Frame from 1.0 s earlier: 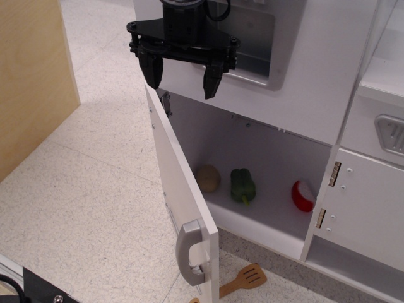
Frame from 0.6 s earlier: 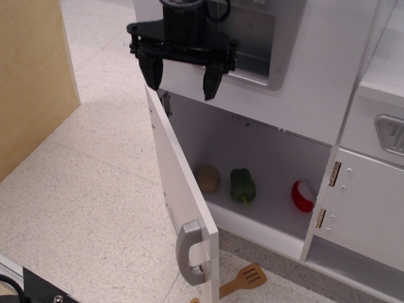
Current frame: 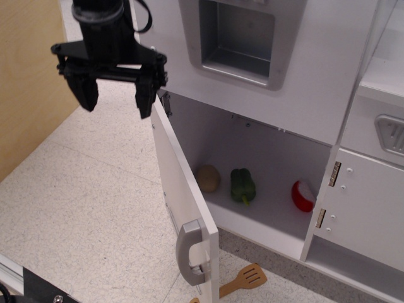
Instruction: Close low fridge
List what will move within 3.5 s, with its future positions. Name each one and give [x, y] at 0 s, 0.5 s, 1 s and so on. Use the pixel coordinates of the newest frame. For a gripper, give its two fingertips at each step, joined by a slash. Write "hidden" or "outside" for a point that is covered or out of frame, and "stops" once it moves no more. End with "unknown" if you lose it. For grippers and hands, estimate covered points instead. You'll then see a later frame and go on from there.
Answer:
white fridge door with gray handle: [186, 211] [186, 211] [186, 211] [197, 208] [222, 198] [233, 183] [237, 175] [237, 177]
black robot gripper: [90, 111]/[145, 118] [86, 148]/[137, 156] [83, 185]/[130, 193] [128, 202]/[172, 211] [160, 193]/[204, 197] [180, 187]/[222, 190] [192, 184]/[233, 187] [184, 195]/[227, 199]

